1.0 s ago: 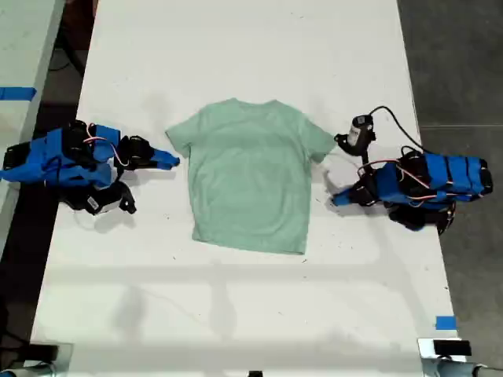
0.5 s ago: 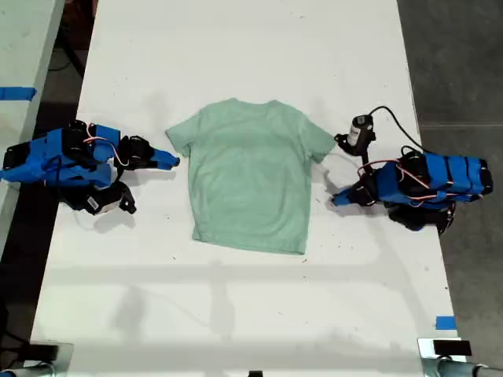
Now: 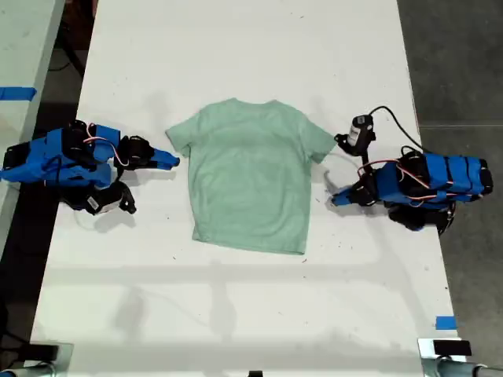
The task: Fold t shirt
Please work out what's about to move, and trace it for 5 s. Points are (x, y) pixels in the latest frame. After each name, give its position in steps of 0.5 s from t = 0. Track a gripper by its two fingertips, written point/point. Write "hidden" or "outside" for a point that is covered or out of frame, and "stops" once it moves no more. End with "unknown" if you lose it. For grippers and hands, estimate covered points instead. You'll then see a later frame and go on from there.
robot's right gripper: (338, 199)/(337, 201) (338, 199)/(337, 201) (339, 203)/(337, 204) (334, 203)/(332, 203) (340, 153)/(321, 148) (341, 146)/(324, 139) (334, 138)/(332, 137) (302, 120)/(300, 120) (258, 152)/(256, 152) (259, 148)/(244, 148) (341, 172)/(338, 171)

